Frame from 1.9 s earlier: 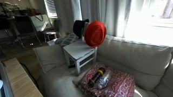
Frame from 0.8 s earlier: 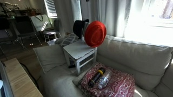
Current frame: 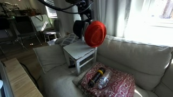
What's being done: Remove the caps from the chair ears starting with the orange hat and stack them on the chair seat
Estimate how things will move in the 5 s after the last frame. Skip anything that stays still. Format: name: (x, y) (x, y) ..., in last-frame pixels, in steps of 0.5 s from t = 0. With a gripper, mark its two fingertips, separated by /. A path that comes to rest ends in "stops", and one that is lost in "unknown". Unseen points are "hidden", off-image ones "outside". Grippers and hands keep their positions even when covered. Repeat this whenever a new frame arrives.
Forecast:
orange-red sequined hat: (95, 34) (95, 34) (95, 34) (95, 34) (96, 34) (97, 34) (98, 35) (83, 34) (74, 30) (75, 32) (76, 38)
gripper: (90, 24)/(83, 21) (93, 25)/(86, 21) (96, 29)/(89, 25) (96, 32)/(91, 28) (95, 33)/(93, 32) (96, 30)/(96, 30) (98, 27)/(97, 27) (81, 24)/(81, 24) (73, 20)/(73, 20) (72, 22)/(73, 22) (74, 30)/(74, 29)

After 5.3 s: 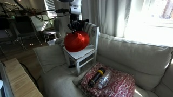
orange-red sequined hat: (77, 41) (75, 44) (74, 46) (74, 47) stops
gripper: (74, 34)/(74, 34) (72, 38)/(73, 37) (75, 39)/(76, 39) (76, 39)/(78, 39) (77, 35)/(83, 33) (75, 26)/(81, 23) (70, 21)/(73, 18) (71, 24)/(71, 21) (75, 26)/(74, 23) (75, 26)/(74, 23) (75, 25)/(75, 25)

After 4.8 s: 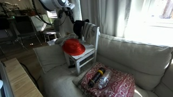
black hat: (80, 28) (78, 28) (75, 24) (73, 21) (66, 16) (63, 22) (66, 29) (70, 35) (73, 40) (73, 42) (73, 44)
gripper: (75, 25)/(75, 24) (74, 25)/(74, 24) (71, 19)/(71, 18) (69, 16)/(69, 16) (65, 11)/(65, 10) (63, 16)/(63, 15) (65, 27)/(65, 26) (69, 31)/(70, 30) (73, 35)/(74, 34) (73, 37)/(73, 36) (75, 40)/(75, 38)

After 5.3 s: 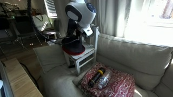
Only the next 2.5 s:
gripper: (76, 42)/(76, 38) (77, 39)/(76, 32) (77, 29)/(76, 24) (77, 10)/(74, 8) outside outside

